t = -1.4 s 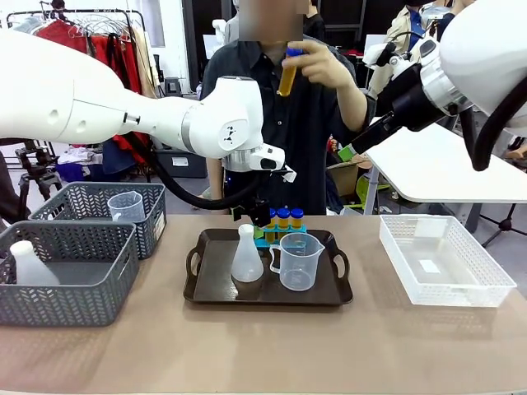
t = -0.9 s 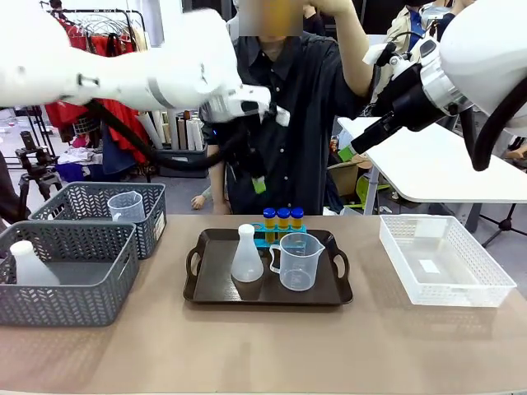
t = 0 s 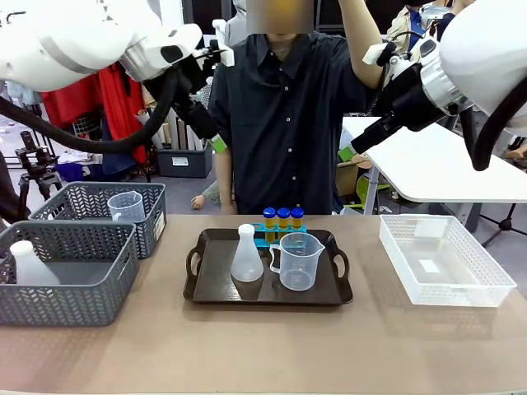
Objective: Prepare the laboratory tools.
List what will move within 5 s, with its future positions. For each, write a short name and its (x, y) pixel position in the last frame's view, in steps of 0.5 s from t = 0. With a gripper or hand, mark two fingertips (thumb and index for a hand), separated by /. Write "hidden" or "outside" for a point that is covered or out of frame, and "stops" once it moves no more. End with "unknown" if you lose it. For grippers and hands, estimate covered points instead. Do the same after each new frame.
blue-capped test tube with amber liquid: (282, 6) (273, 60) (258, 154) (257, 194) (257, 226) stops
human hand on the left: (235, 216)/(230, 224) (235, 214)/(230, 222) (236, 213)/(230, 221) (238, 212)/(233, 220) (242, 210)/(238, 218) (250, 209)/(246, 216) (246, 207)/(242, 214) (243, 205)/(239, 212) outside outside outside
human hand on the right: outside (278, 48)/(271, 37) (260, 142)/(256, 132) (260, 180)/(252, 175) (273, 204)/(262, 203) (327, 180)/(315, 180) (329, 191)/(323, 194) (331, 201)/(332, 207) outside outside outside
robot's left gripper: (222, 149)/(206, 136) (211, 148)/(196, 133) stops

